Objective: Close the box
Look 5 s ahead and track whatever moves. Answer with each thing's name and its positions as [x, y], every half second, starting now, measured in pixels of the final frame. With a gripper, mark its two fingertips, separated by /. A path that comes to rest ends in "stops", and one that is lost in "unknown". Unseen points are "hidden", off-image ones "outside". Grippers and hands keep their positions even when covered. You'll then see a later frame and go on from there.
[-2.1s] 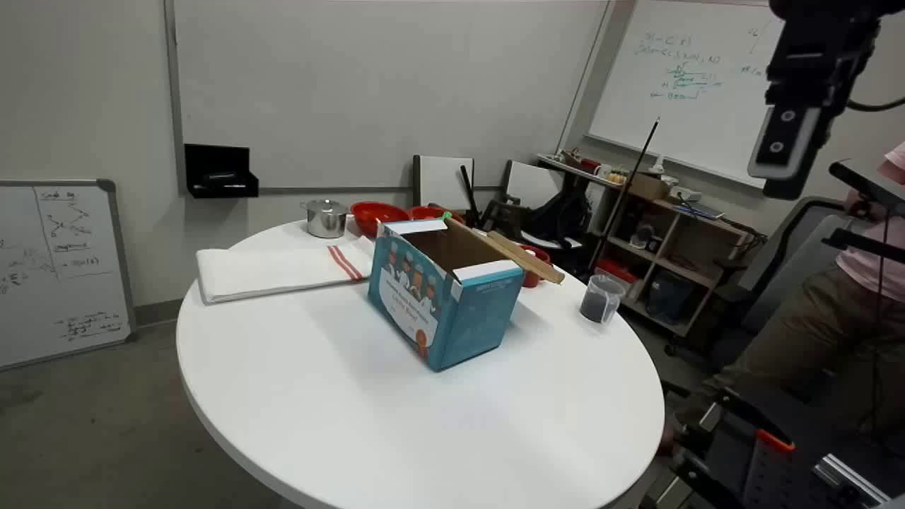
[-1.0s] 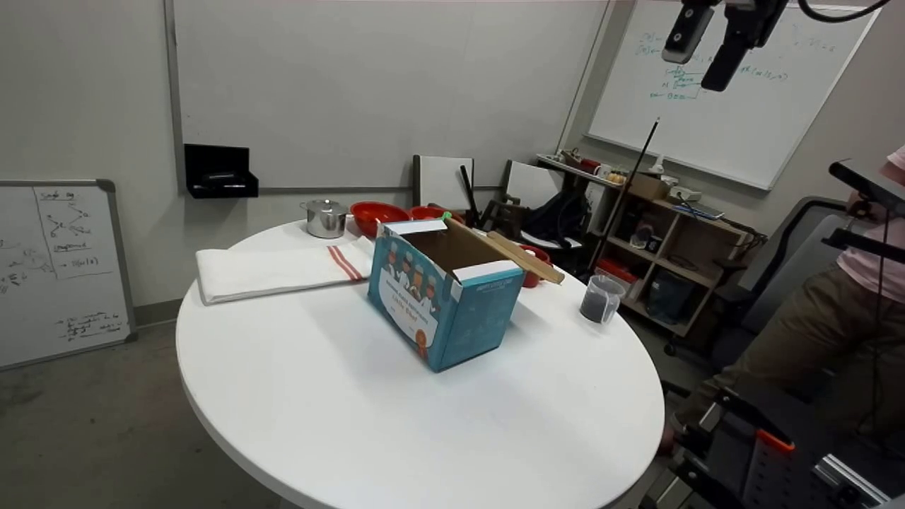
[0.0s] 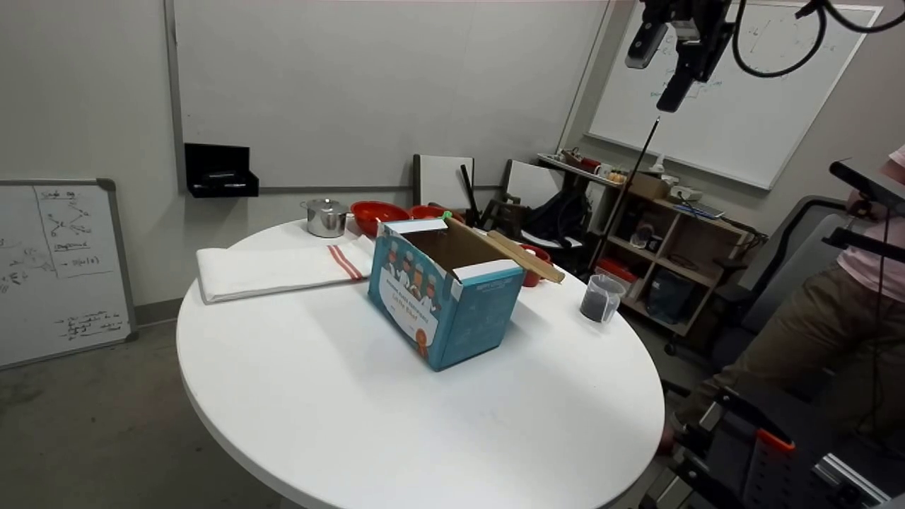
gripper: [663, 110]/[634, 72] [640, 129]/[630, 75] [632, 136]/[635, 76] [606, 148]/[603, 90] [581, 166]/[571, 117] [568, 188]/[555, 146] [557, 199]/[544, 160] [550, 207]/[536, 169] [543, 219]/[530, 183] [548, 226]/[534, 192] [539, 238]/[525, 204]

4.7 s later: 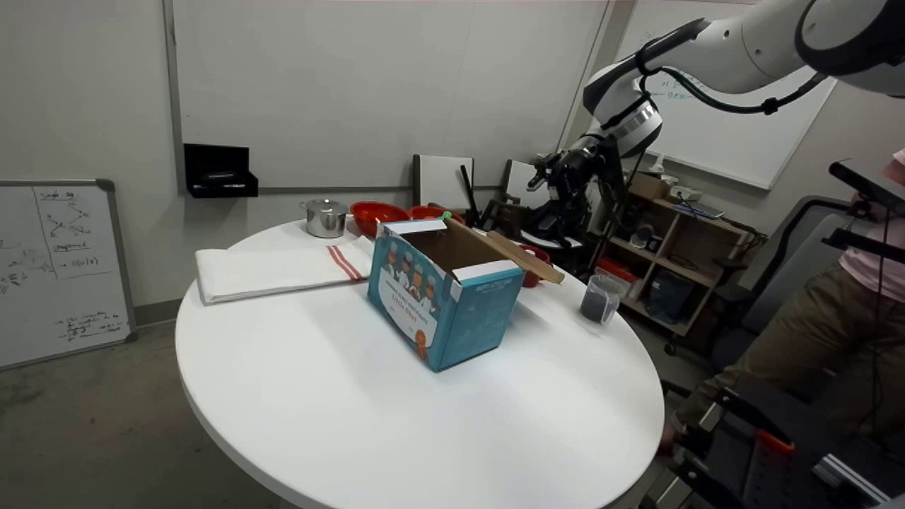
gripper: [544, 230]/[531, 196] [539, 239]/[525, 205] [542, 240]/[526, 208] [536, 246]/[520, 215] [531, 262]/[517, 234] [533, 272]/[518, 243] [529, 270]/[515, 238] [527, 265]/[514, 231] [530, 241]/[518, 207] [531, 225]/[519, 189] [525, 219]/[510, 183]

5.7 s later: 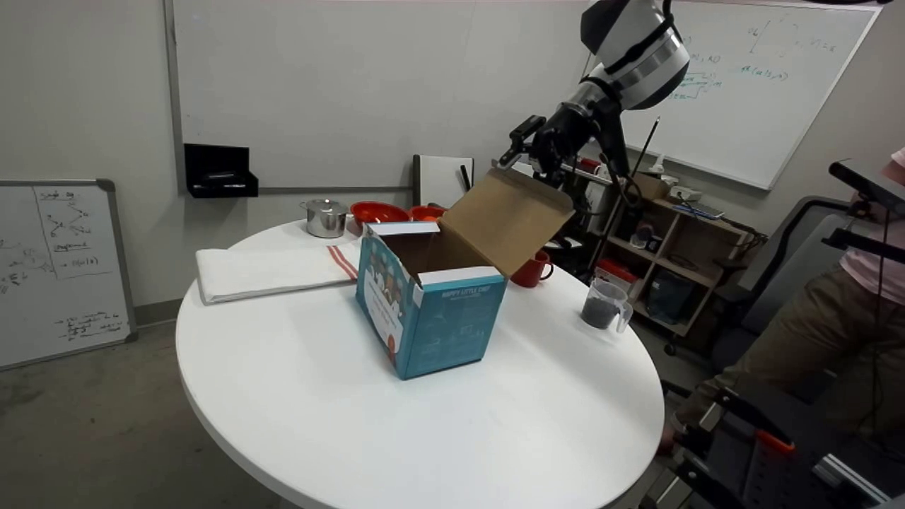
teal cardboard box: [445, 279] [435, 278] [414, 280] [396, 283] [392, 285] [388, 286] [384, 289] [383, 290] [382, 291] stops
gripper: [521, 209]/[502, 175] [494, 205]/[469, 171] [462, 203]/[428, 170] [450, 194]/[412, 159] [447, 185]/[408, 148] [441, 174]/[401, 135] [432, 141]/[386, 95] [443, 145]/[395, 101] [413, 179]/[355, 140] [369, 206]/[303, 170] [376, 232]/[319, 206]

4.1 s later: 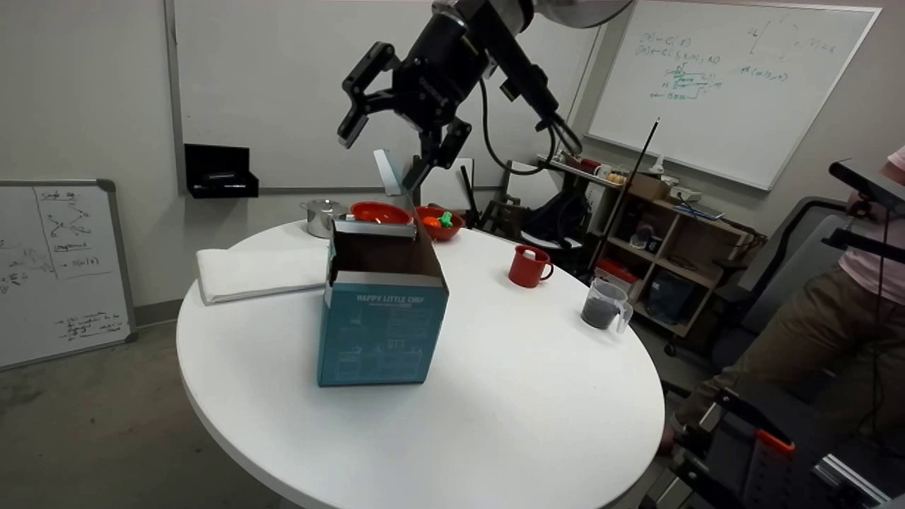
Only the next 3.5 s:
gripper: [405, 185]/[345, 147] [367, 207]/[302, 171] [378, 239]/[322, 215] [378, 257]/[326, 240] [379, 255]/[327, 238] [405, 239]/[352, 224] [447, 228]/[393, 216] [503, 215]/[455, 205]

